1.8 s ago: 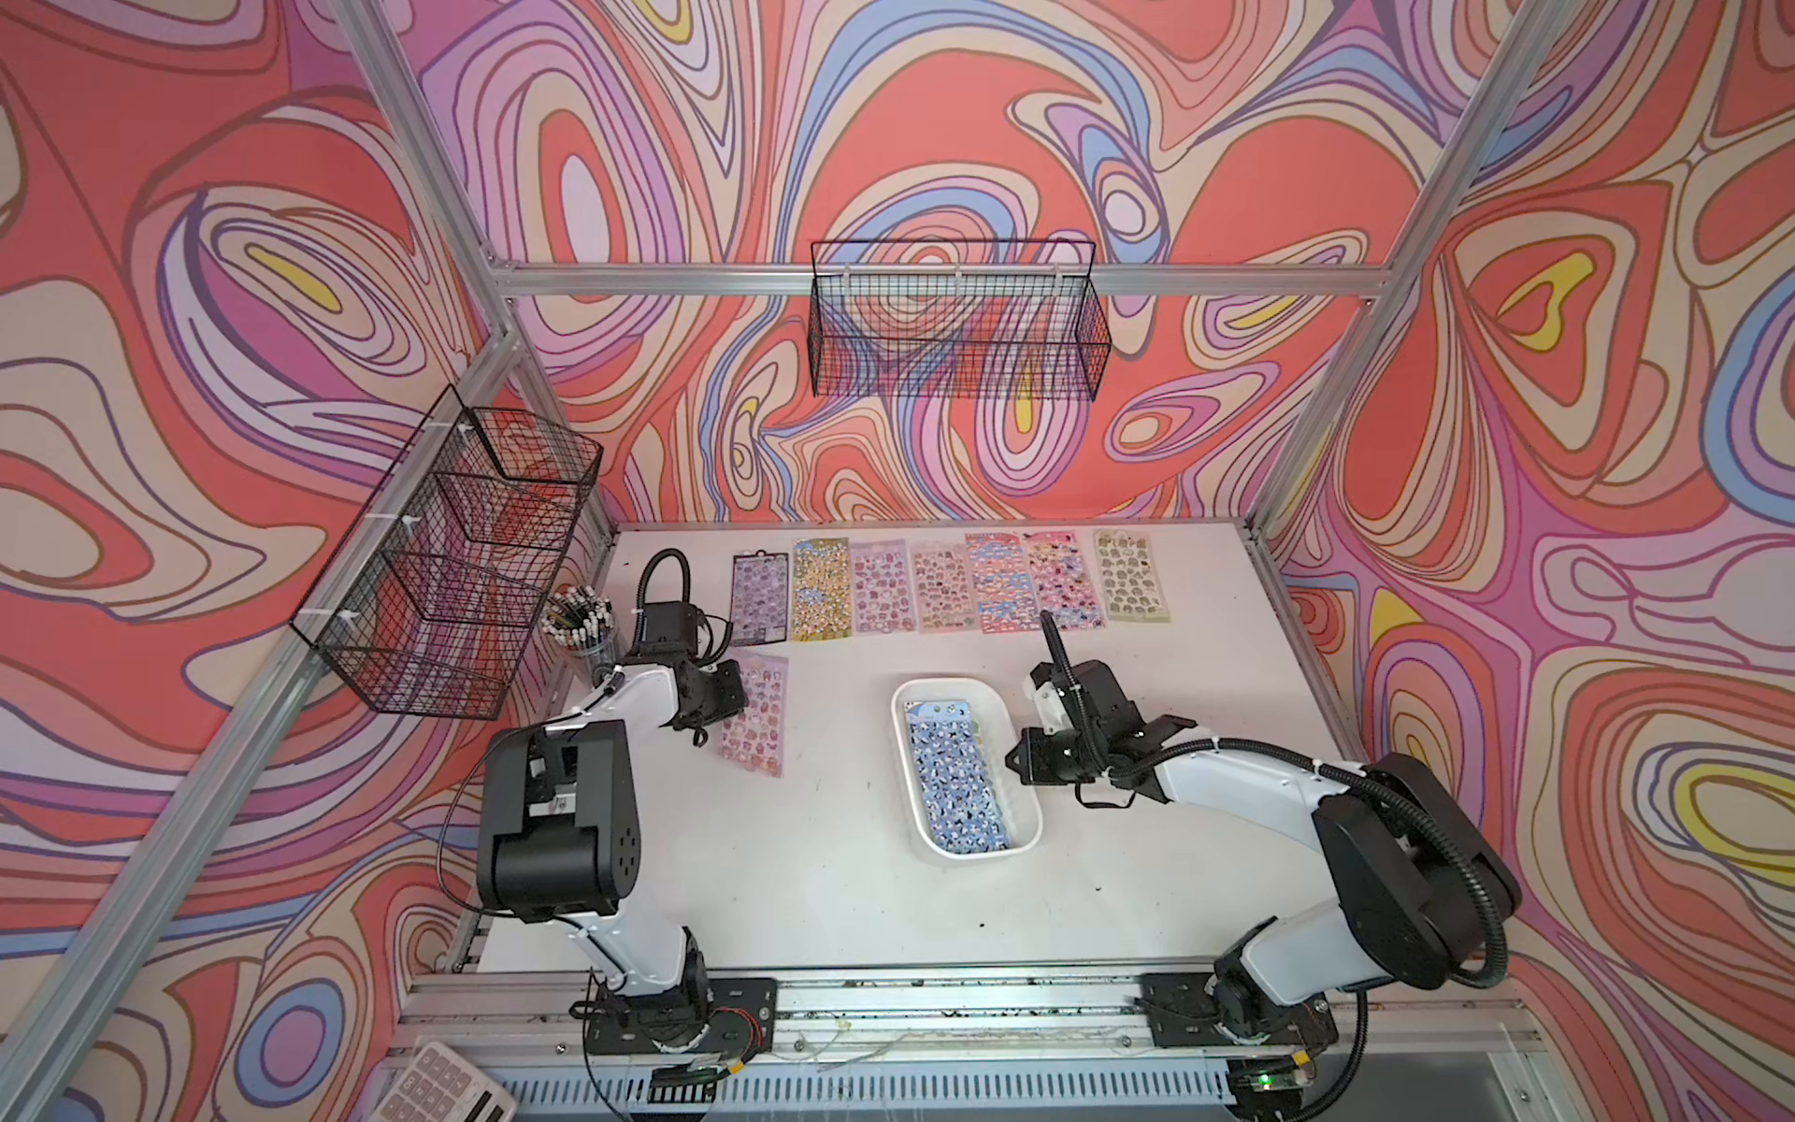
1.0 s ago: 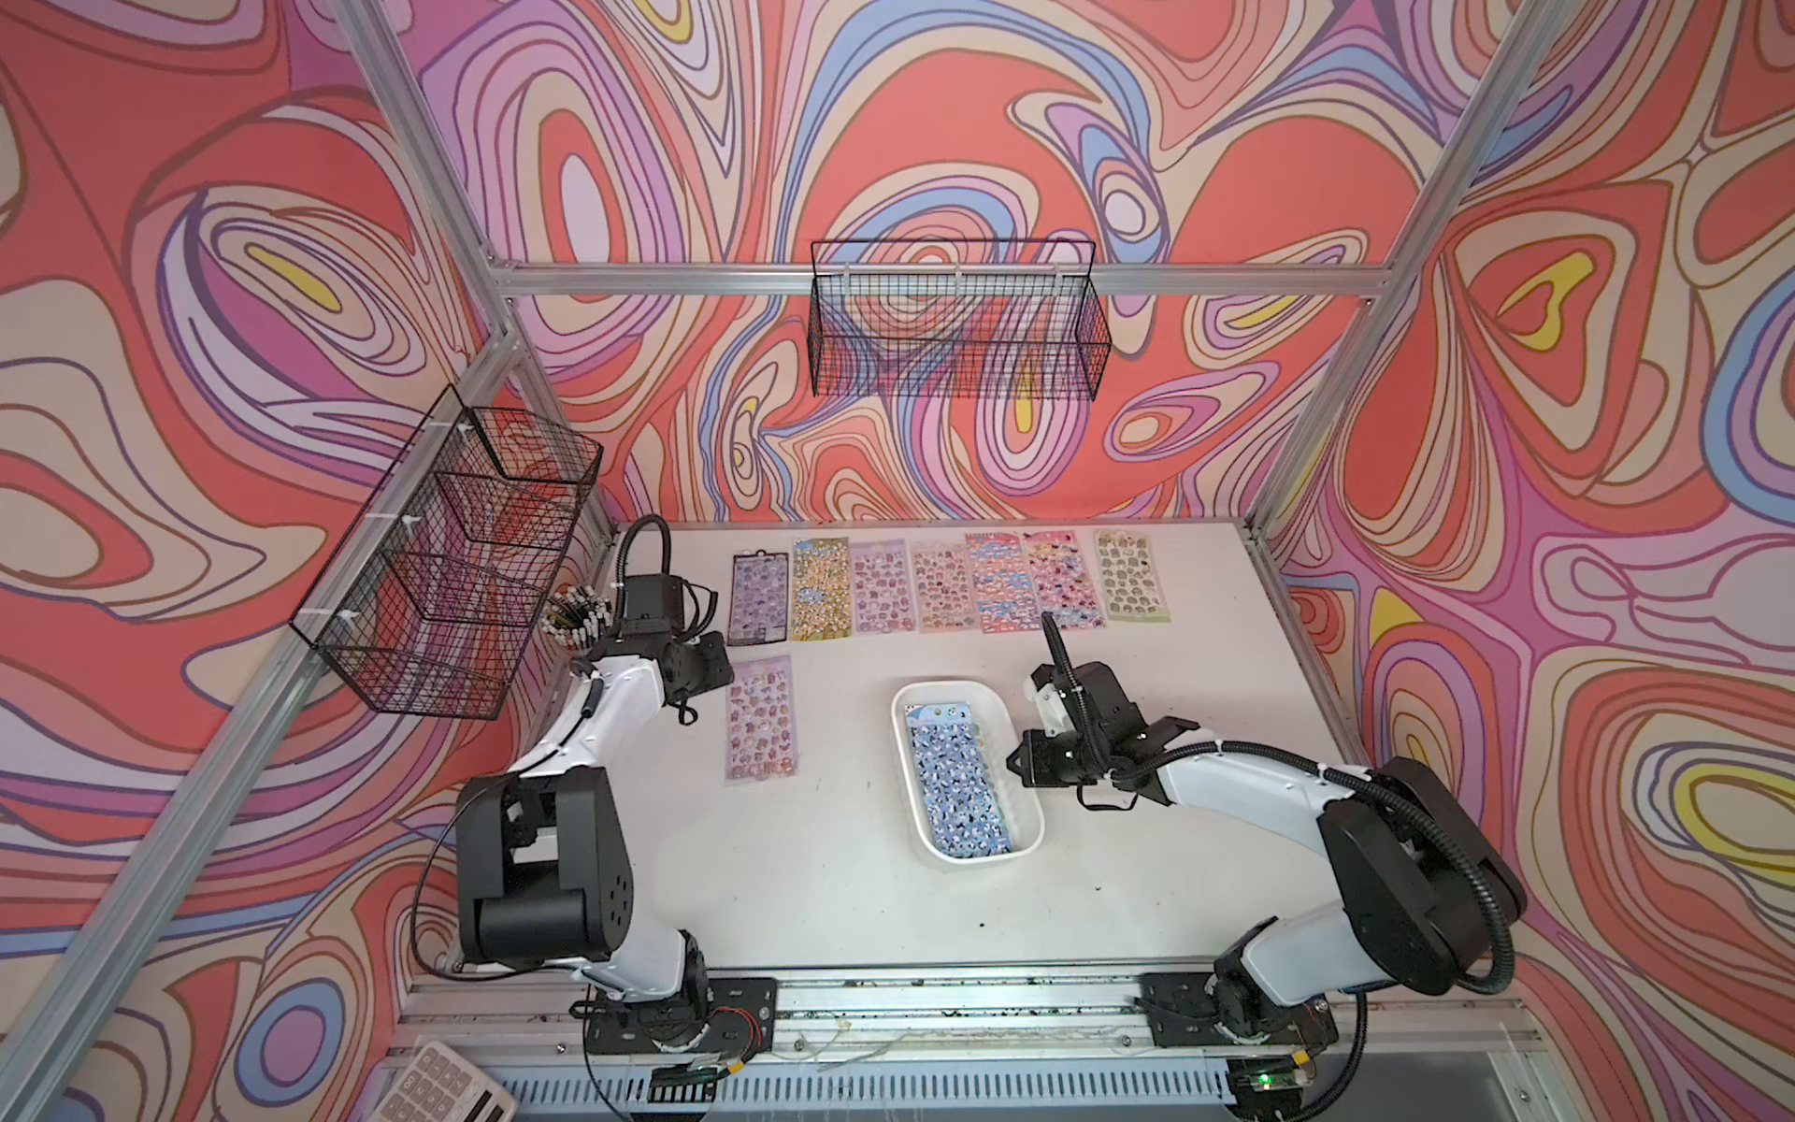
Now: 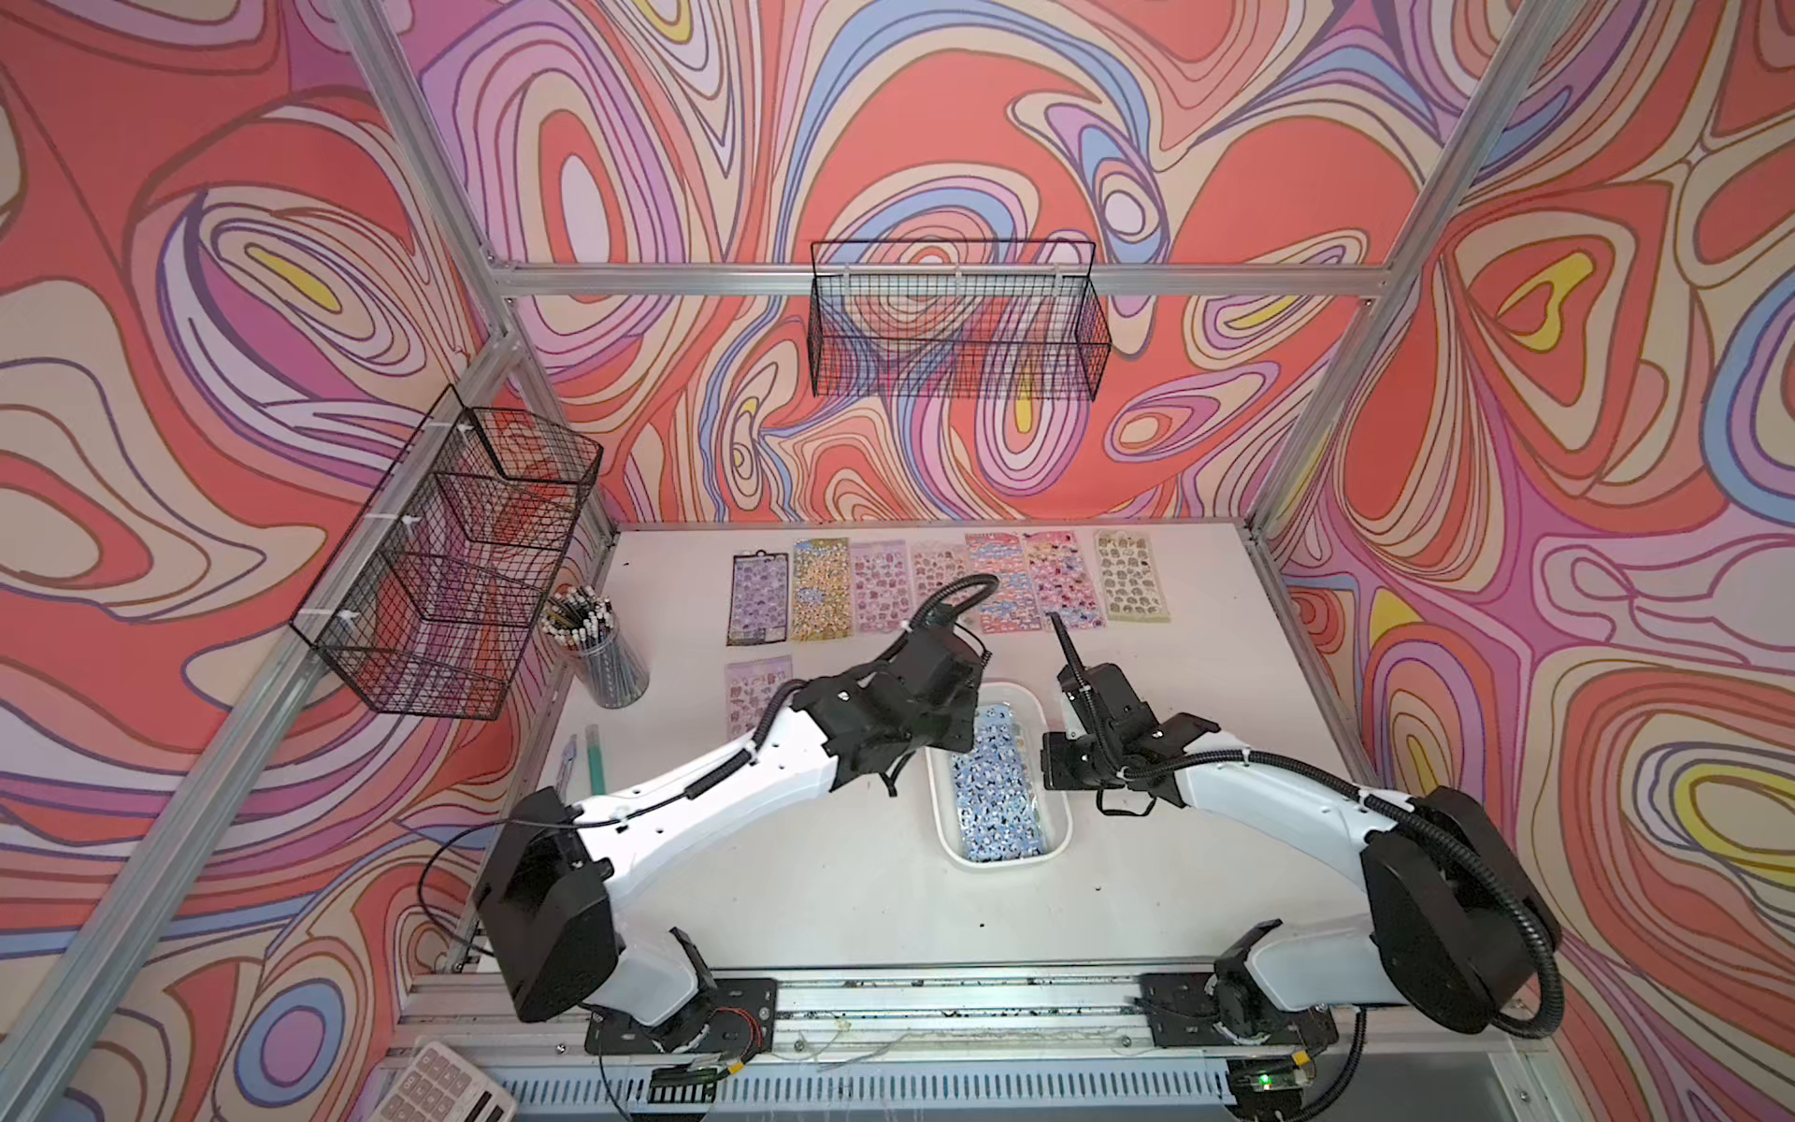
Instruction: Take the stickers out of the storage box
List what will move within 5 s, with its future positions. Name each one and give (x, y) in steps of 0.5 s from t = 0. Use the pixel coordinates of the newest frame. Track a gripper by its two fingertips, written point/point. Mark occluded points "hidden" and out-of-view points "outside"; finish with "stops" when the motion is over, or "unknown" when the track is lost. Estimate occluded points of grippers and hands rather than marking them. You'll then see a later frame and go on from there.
robot's left gripper: (943, 701)/(972, 706) (959, 744)/(996, 750) (950, 757)/(985, 761) (952, 769)/(987, 771) (952, 768)/(986, 768) (953, 760)/(988, 760) (943, 757)/(977, 756) (947, 762)/(980, 760) (964, 752)/(996, 748) (944, 749)/(977, 746) (930, 754)/(964, 749)

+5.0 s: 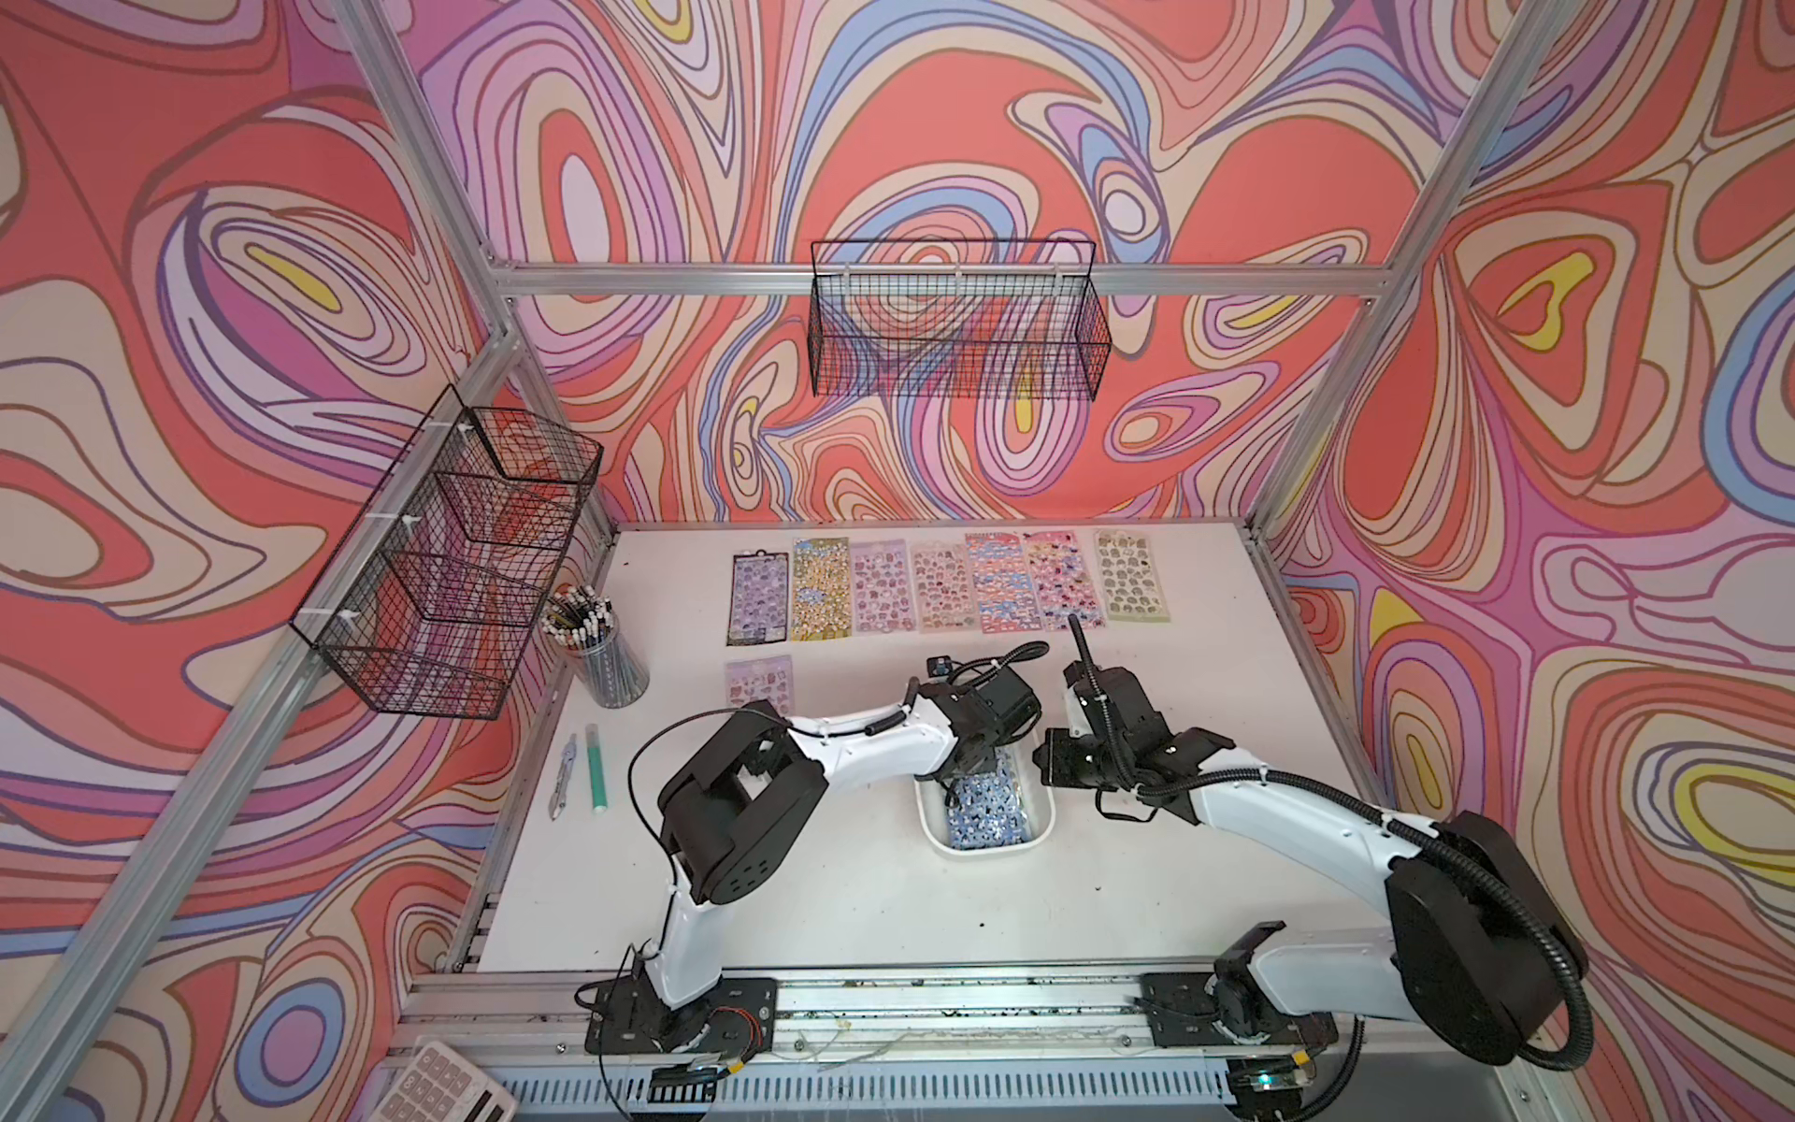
dark blue sticker sheet: (984, 774) (984, 774) (987, 774) (987, 770) (989, 769) (988, 765) (985, 755) (979, 732) (972, 703) (927, 695) (860, 709)
robot's left gripper: (931, 754)/(964, 750) (936, 759)/(969, 752) (942, 760)/(966, 753) (945, 756)/(962, 751) (951, 750)/(961, 747) (958, 743)/(959, 743) (967, 726)/(967, 726) (972, 723)/(972, 723) (978, 690)/(978, 690) (898, 651)/(898, 651) (837, 697)/(837, 697)

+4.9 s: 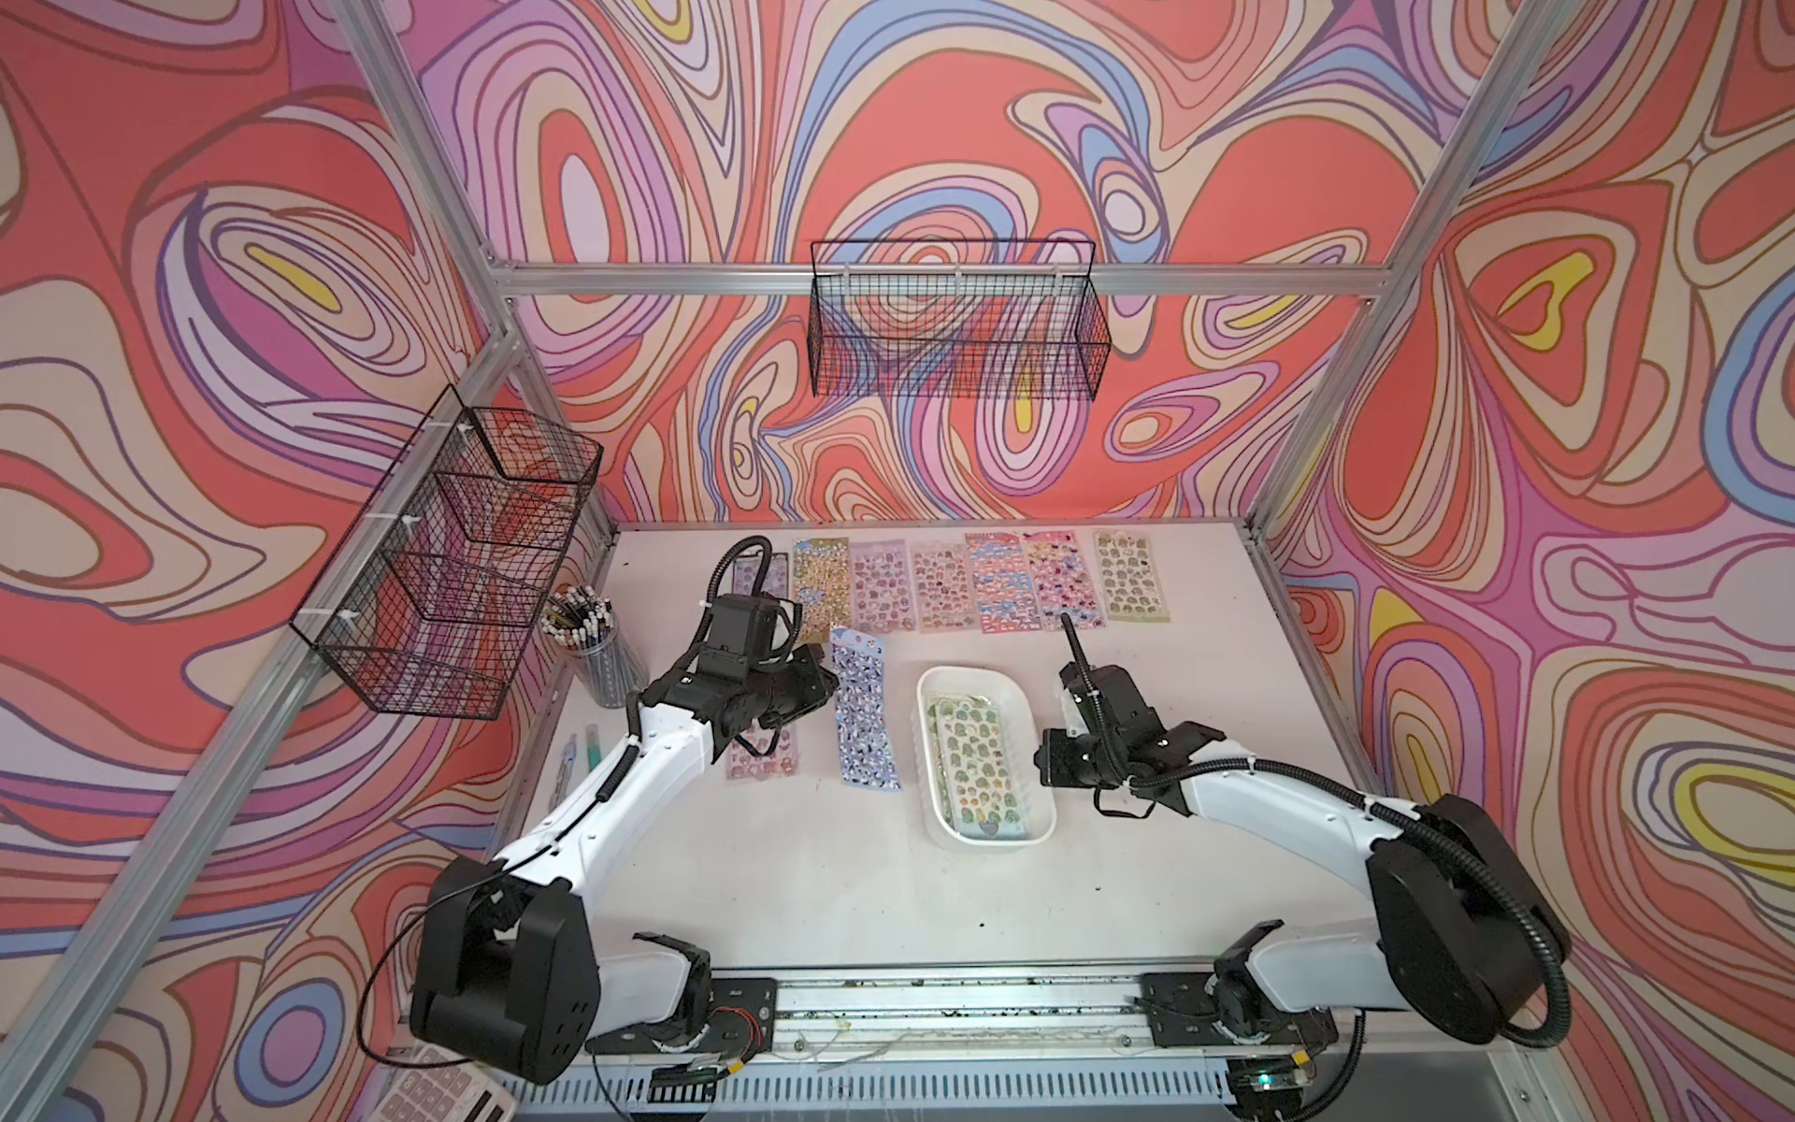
white storage box: (984, 755) (984, 755) (984, 755) (985, 755) (989, 756) (993, 757) (1001, 760) (1018, 763) stops
green sticker sheet: (973, 763) (973, 763) (973, 763) (975, 763) (982, 764) (989, 765) (1004, 769) (1021, 771) stops
robot's left gripper: (836, 682)/(836, 682) (832, 696)/(832, 696) (811, 693)/(811, 693) (797, 691)/(804, 687) (788, 687)/(805, 678) (856, 651)/(880, 647) (941, 701)/(966, 703) (982, 731)/(1006, 733) (989, 748)/(1018, 752) (976, 757)/(1001, 760) (976, 769)/(1002, 771)
robot's right gripper: (1038, 760)/(1038, 760) (1037, 760)/(1037, 760) (1035, 760)/(1035, 760) (1035, 760)/(1035, 760) (1035, 760)/(1035, 760) (1038, 758)/(1038, 758) (1058, 757)/(1058, 757) stops

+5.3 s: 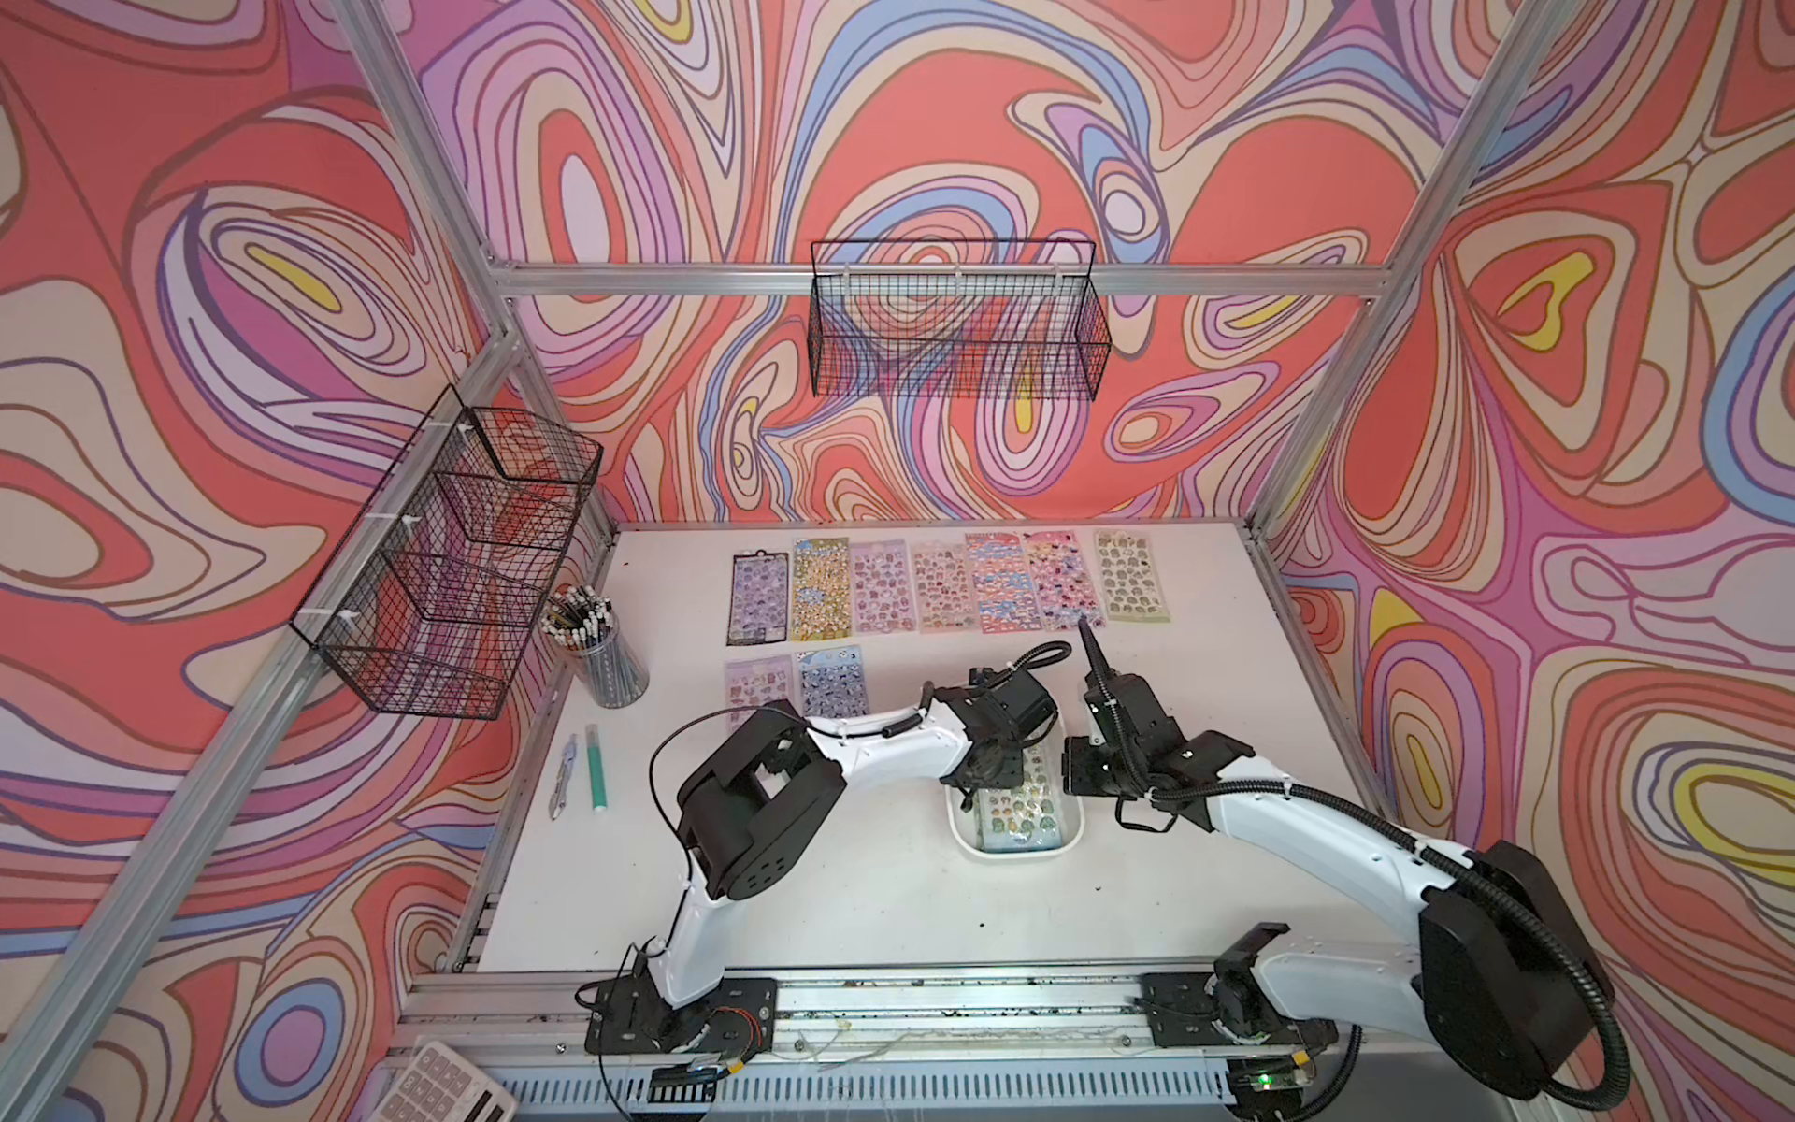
green sticker sheet: (1018, 771) (1016, 771) (1019, 770) (1020, 767) (1014, 761) (1004, 749) (990, 721) (973, 697) (946, 706) (919, 715) (909, 717)
robot's left gripper: (975, 769)/(1001, 769) (972, 767)/(999, 767) (978, 767)/(993, 765) (988, 758)/(994, 757) (995, 744)/(996, 744) (996, 726)/(996, 726) (994, 695)/(994, 695) (939, 662)/(939, 662) (878, 684)/(878, 684) stops

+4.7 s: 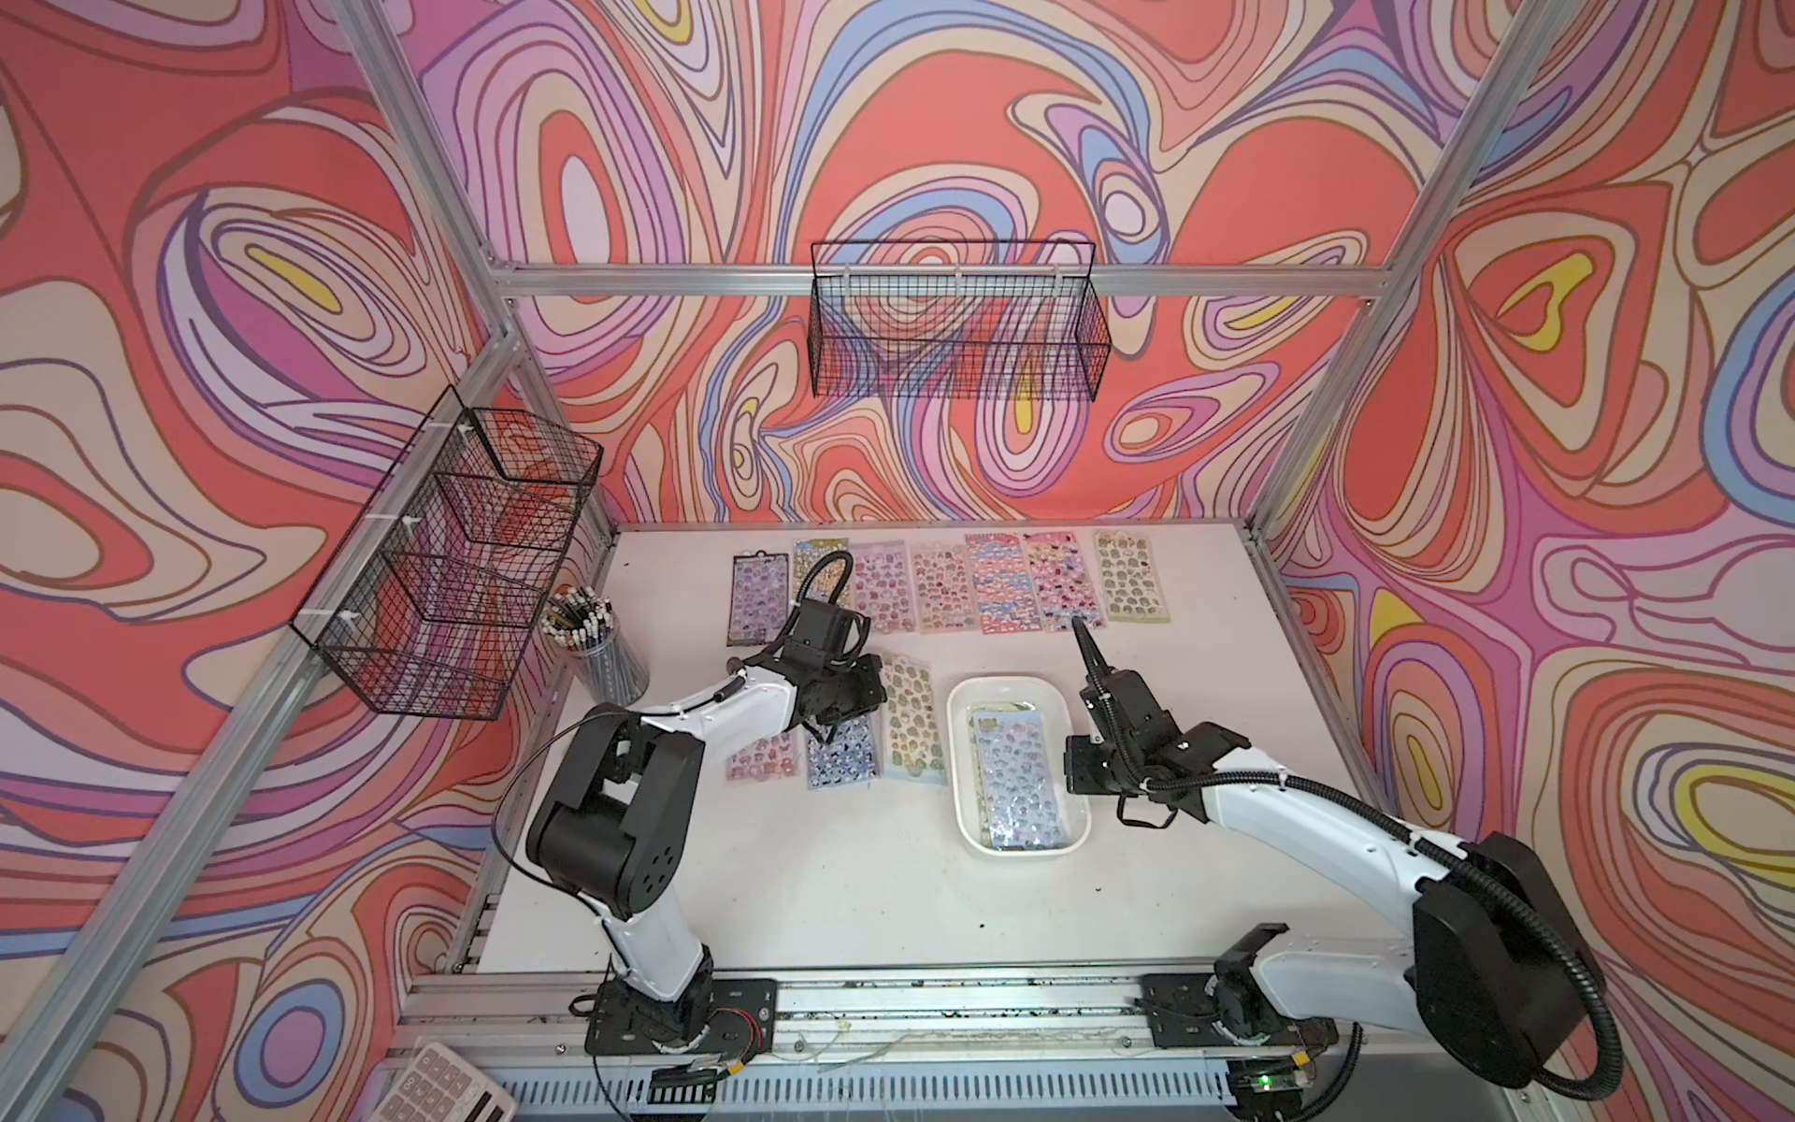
white storage box: (1015, 763) (1015, 763) (1015, 763) (1015, 763) (1015, 763) (1015, 763) (1018, 764) (1033, 765) (1058, 763) (1075, 765) (1083, 766)
light blue sticker sheet: (1015, 777) (1015, 777) (1015, 777) (1015, 777) (1015, 777) (1015, 777) (1019, 778) (1036, 777) (1058, 775) (1075, 776) (1083, 777)
robot's left gripper: (885, 693)/(885, 693) (879, 690)/(879, 690) (868, 696)/(878, 692) (859, 680)/(877, 673) (908, 713)/(930, 710) (939, 774)/(959, 775) (946, 787)/(961, 787) (973, 771)/(981, 771) (1010, 759)/(1015, 759) (1020, 758)/(1033, 757) (1030, 745)/(1046, 745)
robot's right gripper: (1075, 764)/(1075, 764) (1073, 764)/(1073, 764) (1073, 764)/(1073, 764) (1072, 764)/(1072, 764) (1064, 760)/(1089, 761) (1062, 727)/(1101, 729) (1052, 732)/(1092, 734) (1045, 739)/(1084, 741) (1091, 707)/(1130, 718) (1127, 755)/(1156, 769) (1126, 746)/(1154, 760)

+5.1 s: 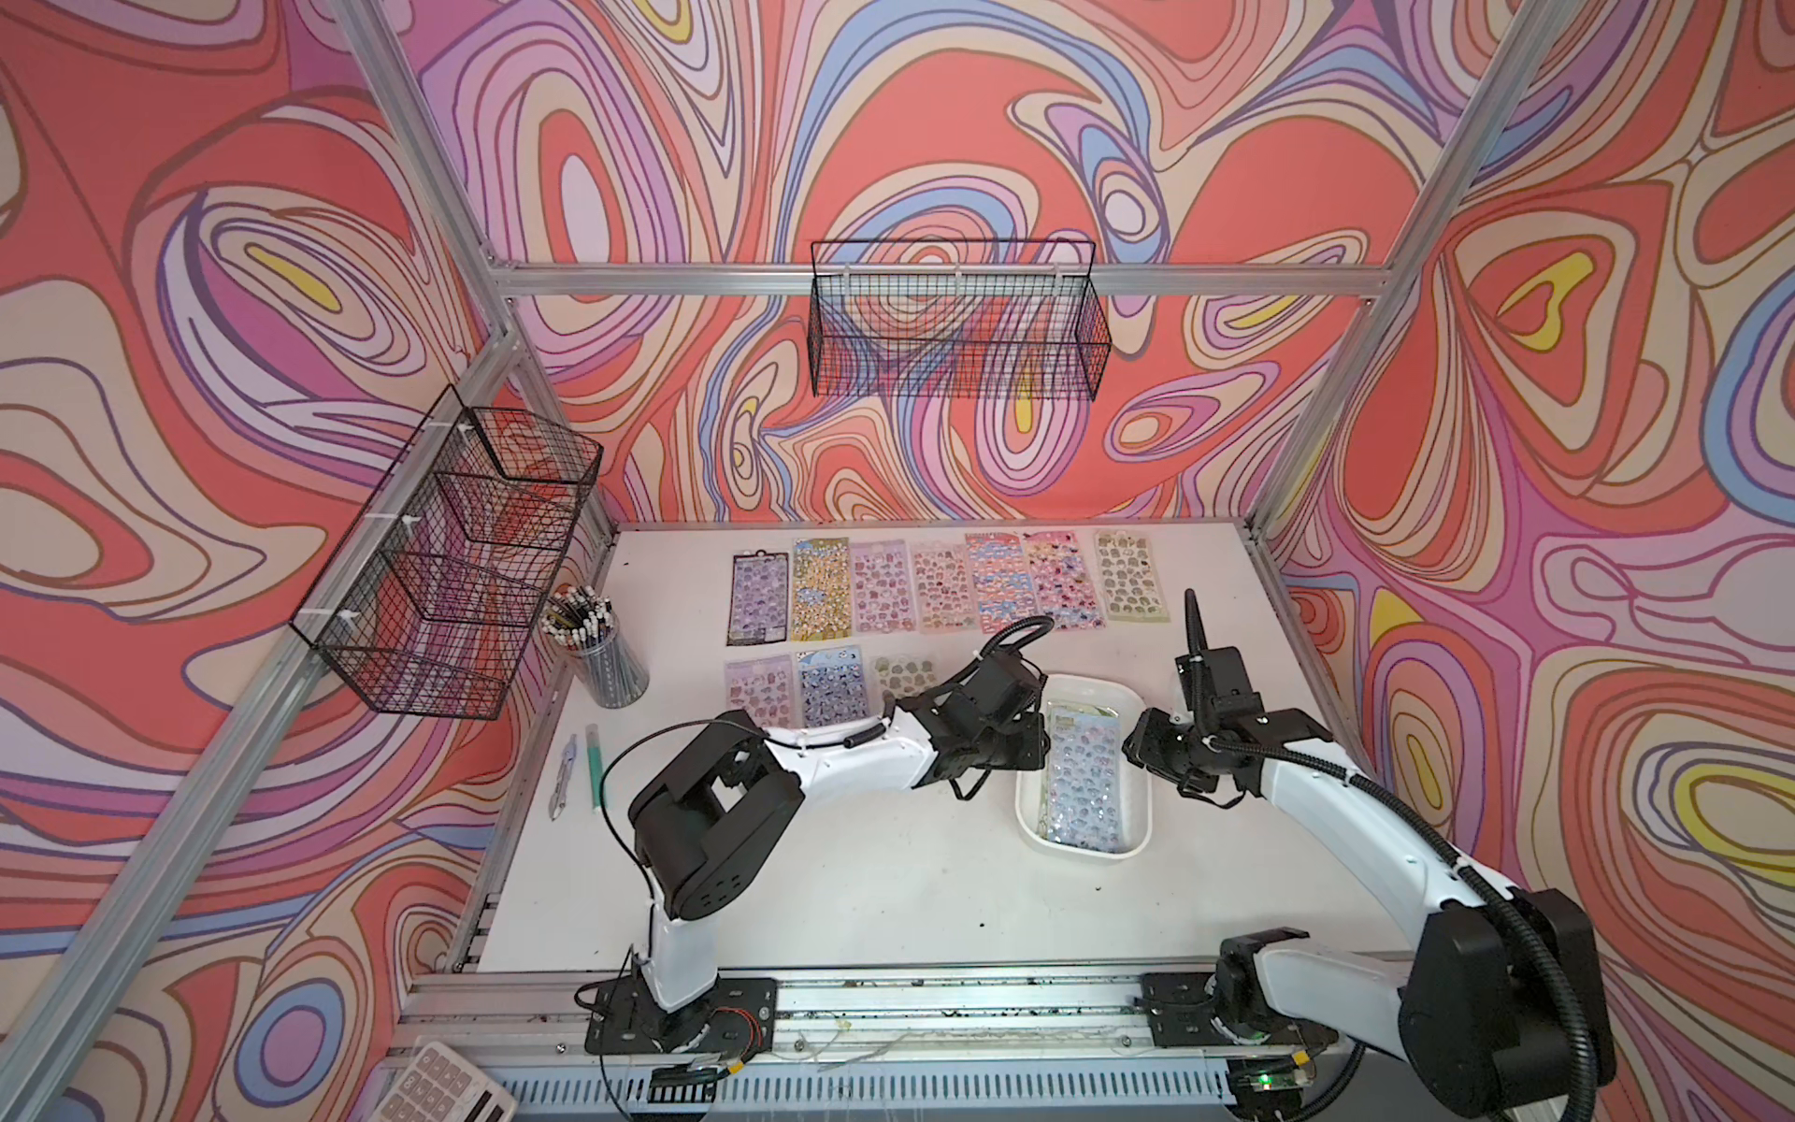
robot's left gripper: (1034, 746)/(1050, 746) (1036, 756)/(1038, 756) (1025, 749)/(1026, 749) (1027, 752)/(1027, 752) (1034, 751)/(1035, 750) (1052, 716)/(1076, 720) (1042, 756)/(1064, 761) stops
robot's right gripper: (1125, 747)/(1154, 760) (1135, 703)/(1166, 716) (1087, 724)/(1125, 732) (1084, 745)/(1125, 752) (1080, 749)/(1122, 755) (1108, 709)/(1146, 719) (1138, 749)/(1165, 759) (1133, 779)/(1144, 784) (1131, 771)/(1134, 773) stops

